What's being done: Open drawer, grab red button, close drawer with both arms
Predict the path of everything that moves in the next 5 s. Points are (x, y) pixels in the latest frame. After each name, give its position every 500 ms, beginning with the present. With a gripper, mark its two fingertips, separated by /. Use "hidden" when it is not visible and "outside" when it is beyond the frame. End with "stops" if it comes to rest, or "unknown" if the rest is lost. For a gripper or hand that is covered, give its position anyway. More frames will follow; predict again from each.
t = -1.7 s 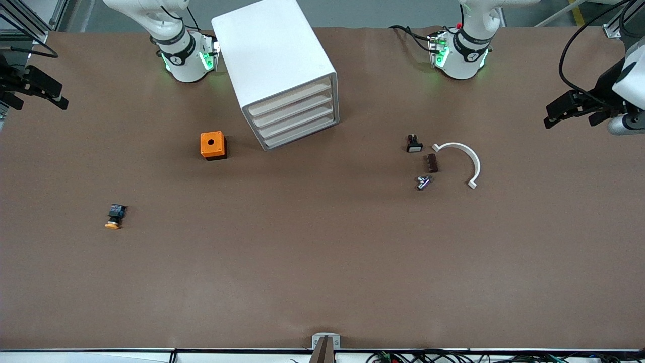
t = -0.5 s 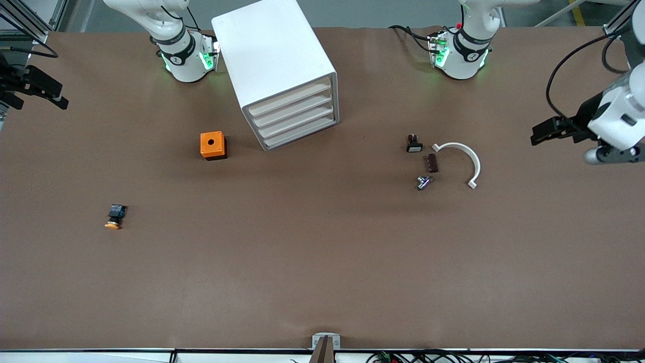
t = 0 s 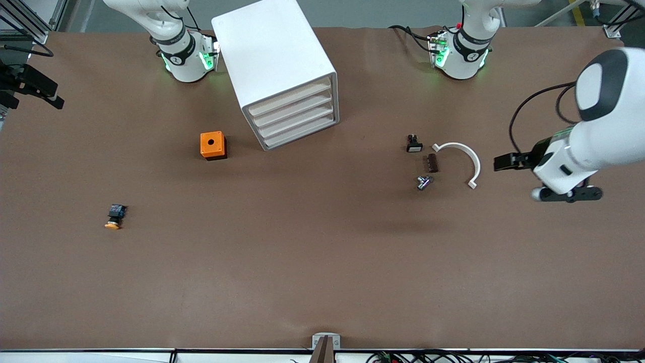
robot's left gripper: (497, 167)/(531, 166) (451, 181)/(482, 176) (427, 180)/(454, 166) (393, 174)/(413, 151) (368, 167)/(382, 141) (352, 155)/(361, 128) (342, 143)/(347, 118) (332, 132)/(335, 109) (327, 121)/(328, 110) (323, 115)/(323, 105) (321, 103)/(321, 93)
robot's right gripper: (20, 106)/(62, 106) (27, 116)/(68, 116) (41, 135)/(79, 136) (38, 143)/(75, 145) (37, 147)/(73, 152) (48, 146)/(82, 155) (81, 142)/(111, 159) (96, 140)/(125, 160) (111, 137)/(138, 159) (122, 135)/(148, 158) (136, 135)/(161, 159)

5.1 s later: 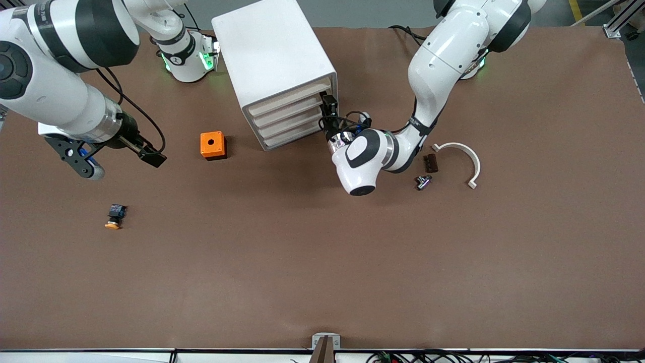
red push button: hidden hidden hidden (300, 100) (306, 109) (314, 122) (317, 128) stops
white drawer: (278, 72) (278, 72) (278, 72) (280, 75) (287, 92) (294, 106) (297, 112) stops
robot's left gripper: (321, 102)/(321, 92) (320, 98)/(321, 89) (321, 93)/(321, 90) (321, 93)/(321, 91) (330, 110)/(330, 108) (338, 122)/(338, 120) (343, 130)/(343, 127) (344, 138)/(344, 126) (344, 154)/(351, 132) (347, 168)/(362, 143) (358, 188)/(376, 164)
robot's right gripper: (138, 135)/(163, 159) (150, 134)/(174, 159) (166, 133)/(189, 158) (206, 137)/(226, 162) (231, 136)/(250, 161) (246, 138)/(263, 164) (266, 142)/(281, 167) (281, 143)/(298, 166) (303, 133)/(320, 155) (305, 130)/(323, 151) (308, 122)/(326, 143)

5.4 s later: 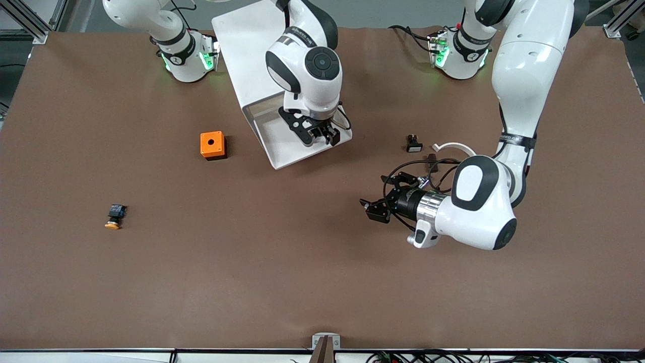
red push button: (319, 130) (319, 130) (319, 130) (319, 130) (319, 130) (311, 131) (283, 139) (213, 160) (165, 178) (142, 193) (139, 202)
robot's left gripper: (362, 201)/(381, 180) (383, 215)/(406, 197) (378, 220)/(403, 204) (377, 226)/(401, 208) (370, 222)/(396, 206) (367, 220)/(393, 204) (358, 214)/(384, 199) (338, 196)/(365, 184) (326, 185)/(354, 176) (316, 176)/(343, 166) (308, 168)/(335, 160)
robot's right gripper: (310, 120)/(328, 141) (313, 117)/(331, 137) (312, 117)/(331, 137) (313, 115)/(332, 135) (318, 122)/(326, 131) (317, 124)/(325, 133) (284, 131)/(294, 141) (210, 146)/(222, 154) (165, 167)/(178, 172) (139, 185)/(151, 187) (139, 196)/(151, 198)

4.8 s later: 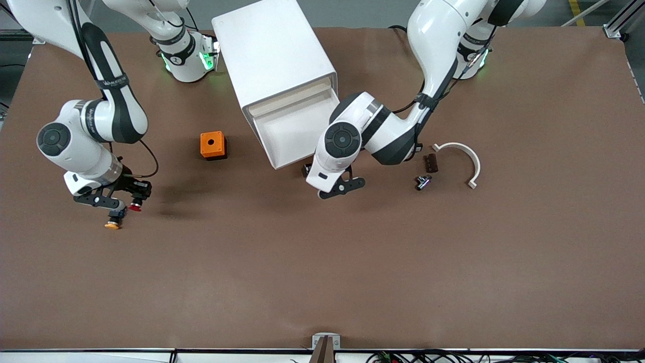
red push button: (137, 200) (142, 204) (144, 206) (144, 208) (145, 210) stops
white drawer: (298, 114) (297, 112) (293, 103) (288, 93) (283, 82) (279, 73) stops
robot's left gripper: (312, 172)/(339, 163) (304, 163)/(331, 155) (295, 153)/(322, 147) (291, 145)/(317, 138) (282, 132)/(308, 126) (277, 126)/(303, 120) (277, 125)/(303, 119) (277, 127)/(303, 121) (286, 148)/(312, 139) (324, 185)/(350, 171) (374, 217)/(398, 198)
robot's right gripper: (136, 192)/(148, 194) (140, 197)/(151, 199) (141, 201)/(152, 203) (142, 203)/(152, 205) (142, 204)/(153, 206) (142, 204)/(153, 206) (142, 205)/(153, 207) (142, 205)/(152, 207) (141, 207)/(152, 209) (139, 210)/(153, 212) (131, 206)/(156, 210)

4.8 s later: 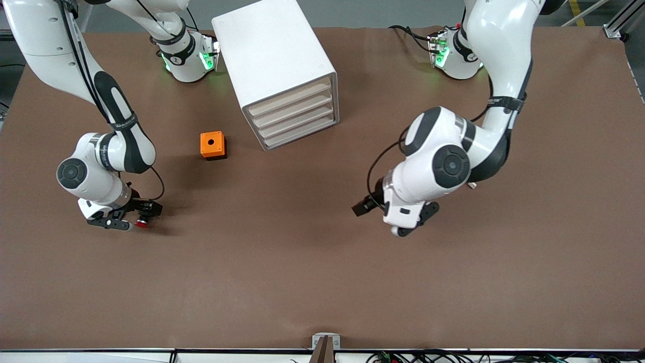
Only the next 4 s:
robot's left gripper: (357, 208)/(381, 191) (385, 222)/(408, 203) (433, 207)/(461, 196) (493, 170)/(525, 167) (508, 143)/(541, 142) (523, 139)/(560, 138) (545, 130)/(585, 129) stops
robot's right gripper: (134, 209)/(157, 212) (120, 205)/(147, 210) (80, 190)/(112, 194) (34, 169)/(72, 174) (30, 166)/(69, 171) (29, 162)/(68, 166) stops

